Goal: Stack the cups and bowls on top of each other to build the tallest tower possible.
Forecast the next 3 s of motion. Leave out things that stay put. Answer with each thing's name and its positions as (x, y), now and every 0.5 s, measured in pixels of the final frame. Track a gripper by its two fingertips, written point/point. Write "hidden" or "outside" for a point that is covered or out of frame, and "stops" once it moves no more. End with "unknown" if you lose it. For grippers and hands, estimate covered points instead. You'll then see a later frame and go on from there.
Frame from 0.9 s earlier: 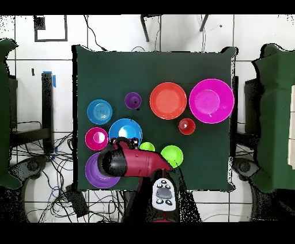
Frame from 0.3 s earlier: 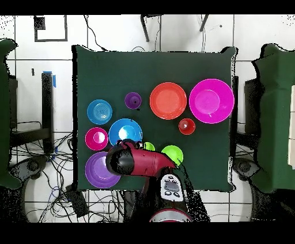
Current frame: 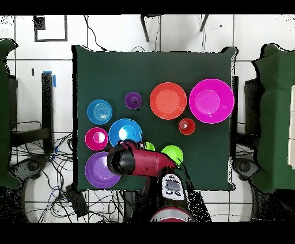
gripper: (129, 142)/(138, 142) (128, 140)/(137, 140) (119, 141)/(129, 142) (117, 138)/(127, 140) (120, 123)/(130, 125) (125, 118)/(134, 120) (124, 113)/(133, 115)

